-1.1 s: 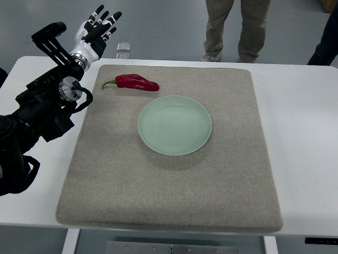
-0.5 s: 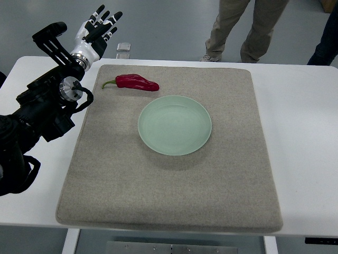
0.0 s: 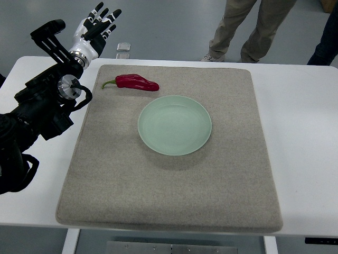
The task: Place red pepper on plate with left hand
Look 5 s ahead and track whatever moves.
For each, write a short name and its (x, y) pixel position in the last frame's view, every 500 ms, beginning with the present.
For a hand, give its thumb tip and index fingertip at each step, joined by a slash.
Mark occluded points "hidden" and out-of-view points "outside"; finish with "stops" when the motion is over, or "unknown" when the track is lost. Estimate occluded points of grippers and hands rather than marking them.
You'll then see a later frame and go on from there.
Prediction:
red pepper: (135, 83) (135, 83) (135, 83) (135, 83) (135, 83) (135, 83) (135, 83) (135, 83) (133, 88) (136, 89) (150, 81)
black and white robot hand: (120, 11)/(102, 3) (126, 16)/(108, 5) (142, 44)/(130, 20) (148, 71)/(145, 39) (146, 88)/(153, 53) (141, 93)/(153, 59) (136, 97)/(150, 66) (135, 97)/(147, 74) (136, 93)/(143, 83) (139, 93)/(145, 84) (153, 85)/(159, 75)

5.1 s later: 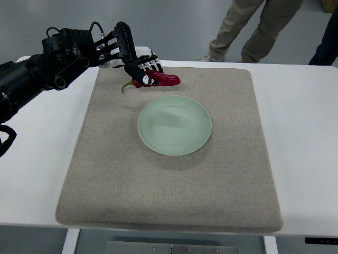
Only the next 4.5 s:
red pepper: (154, 79) (169, 97) (179, 112) (180, 121) stops
black and white robot hand: (157, 83)/(162, 72) (171, 100)/(179, 91) (178, 112)/(189, 104) (174, 108)/(186, 99) (164, 86)/(175, 66) (150, 54)/(152, 18) (143, 26)/(128, 2) (129, 8)/(113, 0) (117, 5)/(100, 0) (119, 13)/(102, 1)

